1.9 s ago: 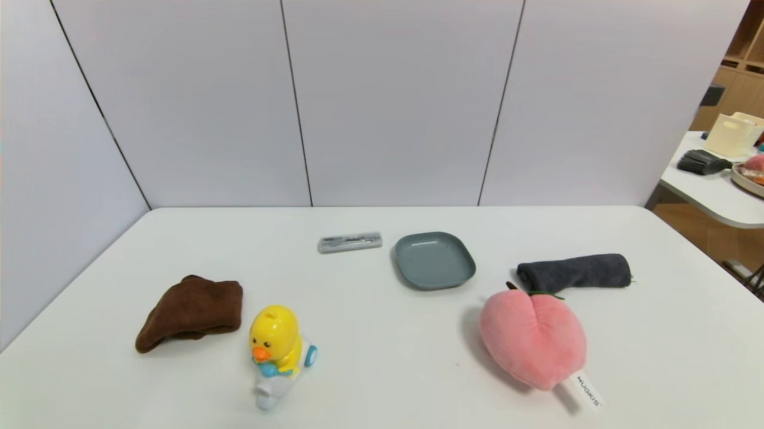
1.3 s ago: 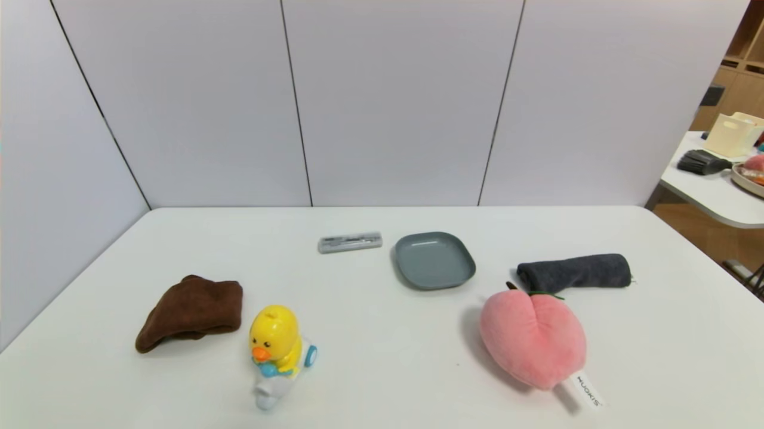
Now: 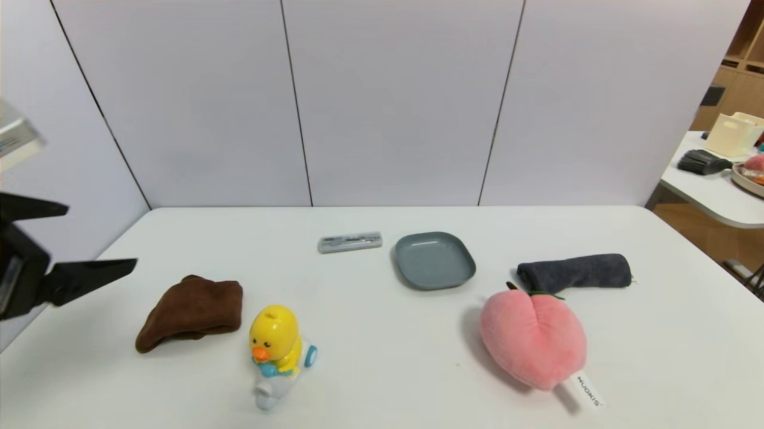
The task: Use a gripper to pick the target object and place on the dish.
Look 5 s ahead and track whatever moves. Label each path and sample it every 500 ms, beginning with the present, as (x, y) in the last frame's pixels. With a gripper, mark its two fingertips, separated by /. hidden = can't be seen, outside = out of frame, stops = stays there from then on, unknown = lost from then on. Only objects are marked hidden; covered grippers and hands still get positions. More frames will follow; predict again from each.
robot's left gripper: (68, 207)/(134, 258) (265, 174)/(296, 213) (343, 189)/(361, 221) (355, 211)/(371, 241) (347, 217)/(363, 245) (344, 222)/(359, 249) (345, 227)/(360, 253) (345, 227)/(360, 253) (344, 228)/(359, 254) (344, 228)/(359, 254) (348, 235)/(354, 246)

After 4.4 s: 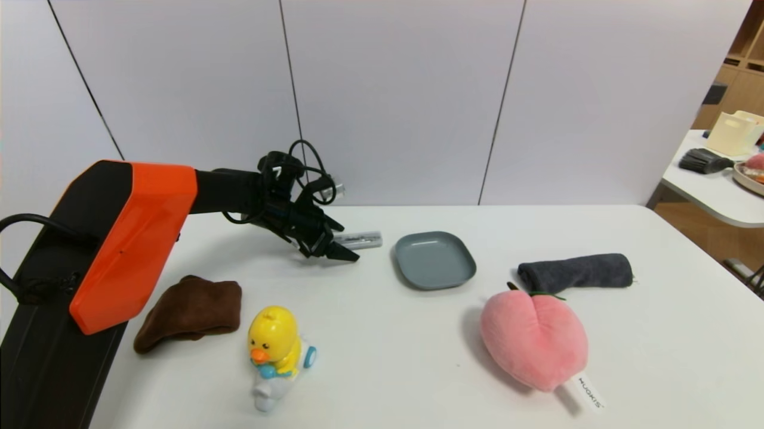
gray plastic compass case: (350, 242) (350, 242) (350, 241) (372, 222) (416, 231) (438, 239) (436, 247) (433, 254) stops
robot's left gripper: (344, 227)/(359, 254) (347, 234)/(355, 247) (348, 234)/(353, 243) (368, 215)/(374, 225) (411, 223)/(416, 236) (432, 232)/(438, 245) (432, 242)/(438, 255) (429, 237)/(441, 263) (400, 201)/(417, 238) (245, 193)/(265, 246) (27, 229)/(89, 303)

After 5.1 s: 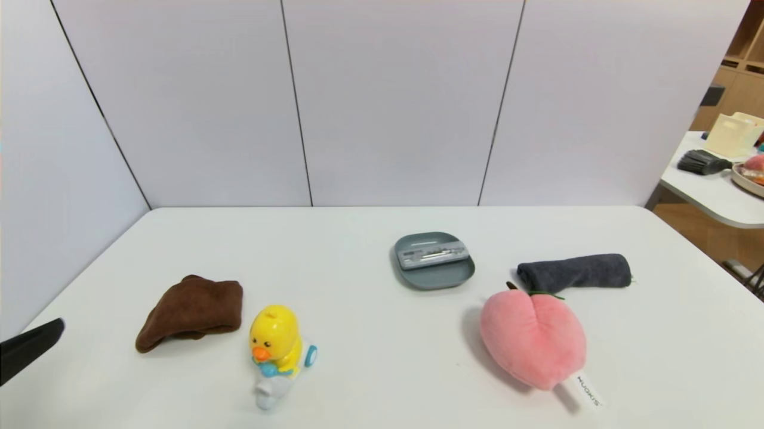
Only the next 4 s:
cream plastic container: (734, 136) (734, 136) (734, 136) (734, 135) (740, 124) (743, 118) hidden hidden hidden
robot's left gripper: outside/(59, 314) outside outside outside outside stops

